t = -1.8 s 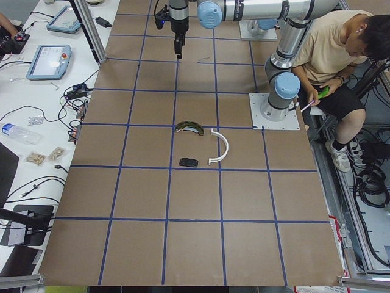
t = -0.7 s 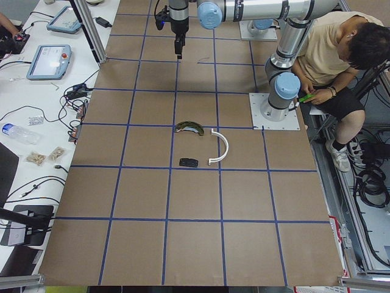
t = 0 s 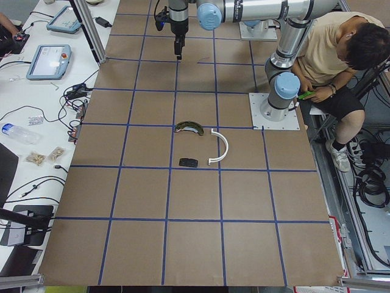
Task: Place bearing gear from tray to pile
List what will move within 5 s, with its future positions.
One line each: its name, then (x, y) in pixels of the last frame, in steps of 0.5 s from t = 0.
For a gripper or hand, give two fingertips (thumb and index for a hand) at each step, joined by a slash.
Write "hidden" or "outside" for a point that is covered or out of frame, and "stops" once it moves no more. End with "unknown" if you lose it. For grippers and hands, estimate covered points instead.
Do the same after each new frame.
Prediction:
robot's right gripper: outside outside outside outside outside outside outside outside outside (172, 22)/(171, 19) (179, 58)/(179, 55)

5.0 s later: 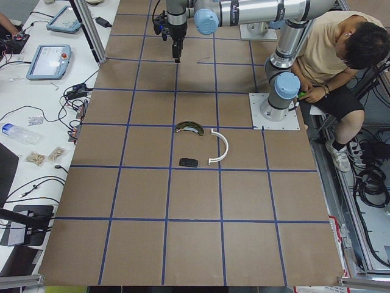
small black bearing gear: hidden (186, 68) (186, 68) (186, 68) (186, 68) (186, 68) (186, 68) (185, 69) (183, 69) (173, 73) (164, 78)
hand on the left: (308, 91)/(303, 95) (308, 91)/(303, 95) (309, 91)/(304, 95) (309, 91)/(305, 95) (309, 90)/(305, 95) (311, 90)/(307, 95) (312, 90)/(308, 95) (312, 90)/(308, 95) (312, 90)/(308, 95) (313, 95)/(311, 100) (313, 100)/(314, 104)
hand on the right: (305, 93)/(299, 100) (305, 93)/(299, 100) (305, 93)/(299, 99) (306, 93)/(300, 99) (306, 92)/(300, 99) (309, 92)/(302, 99) (311, 92)/(304, 98) (311, 91)/(305, 98) (312, 91)/(306, 98) (327, 84)/(326, 91) (341, 79)/(344, 85)
robot's left gripper: (178, 63)/(180, 51) (177, 64)/(180, 52) (176, 67)/(178, 54) (178, 64)/(180, 53) (180, 66)/(183, 56) (183, 71)/(186, 61) (184, 73)/(187, 65) (185, 73)/(187, 68) (184, 71)/(185, 69) (175, 68)/(175, 66) (163, 82)/(165, 79)
robot's right gripper: (178, 55)/(177, 53) (186, 67)/(186, 64) (176, 50)/(175, 42) (173, 18)/(168, 11) outside outside outside outside outside outside outside

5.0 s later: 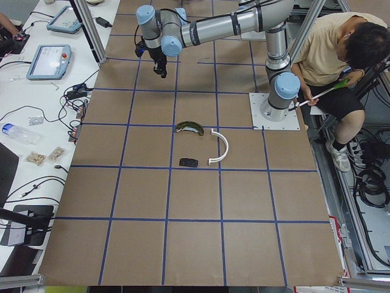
small black bearing gear: (163, 76) (169, 97) (175, 118) (181, 139) (184, 140) (188, 141) stops
small black bearing gear: hidden hidden hidden (168, 2) (175, 29) (183, 56) (187, 65) hidden hidden hidden (188, 71)
hand on the left: (313, 100)/(314, 104) (314, 100)/(314, 105) (316, 101)/(315, 106) (317, 101)/(315, 106) (322, 107)/(320, 112) (327, 112)/(325, 119) (326, 114)/(323, 121) stops
hand on the right: (341, 79)/(344, 85) (341, 77)/(343, 83) (341, 76)/(343, 82) (341, 74)/(342, 81) (336, 75)/(336, 83) (330, 76)/(330, 85) (321, 81)/(321, 89) (316, 86)/(317, 94) (315, 88)/(314, 96) stops
robot's left gripper: (164, 80)/(165, 77) (166, 103)/(167, 99) (175, 129)/(176, 125) (183, 140)/(184, 136) (187, 141)/(188, 137) (187, 142)/(188, 135) (178, 138)/(180, 124) (165, 112)/(167, 97) (163, 79)/(165, 66) (169, 67)/(171, 56) (179, 70)/(180, 60)
robot's right gripper: outside outside outside outside (168, 26)/(167, 25) (183, 57)/(183, 55) (189, 67)/(189, 65) (175, 46)/(176, 38) (175, 10)/(176, 1) outside outside

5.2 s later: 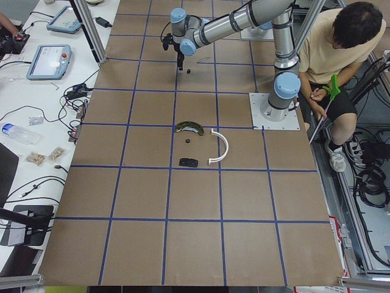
small black bearing gear: (188, 71) (188, 71) (188, 71) (184, 71) (179, 71) (175, 79) (171, 106) (168, 133) (171, 140) (175, 143) (180, 146)
robot's left gripper: (181, 71)/(183, 60) (184, 73)/(186, 64) (186, 74)/(187, 68) (186, 74)/(187, 69) (184, 71)/(185, 69) (170, 76)/(170, 73) (162, 104)/(162, 101) (171, 133)/(171, 129) (178, 145)/(179, 142) (184, 145)/(185, 142) (186, 145)/(186, 142)

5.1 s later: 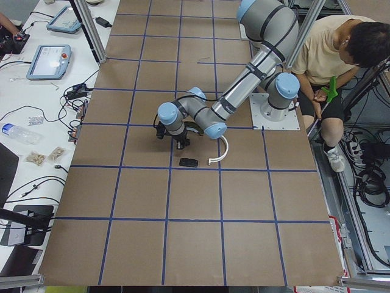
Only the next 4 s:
small black bearing gear: (180, 147) (186, 146) stops
hand on the right: (316, 92)/(314, 99) (317, 93)/(316, 99) (318, 92)/(318, 99) (320, 90)/(320, 97) (323, 89)/(322, 96) (322, 88)/(322, 95) (320, 89)/(320, 95) stops
robot's left gripper: (186, 145)/(186, 142) (187, 147)/(188, 144) (186, 149)/(187, 142) (182, 146)/(184, 130) (166, 113)/(168, 97) (164, 78)/(166, 64) (174, 60)/(176, 47) (182, 59)/(185, 47) (183, 59)/(186, 47)

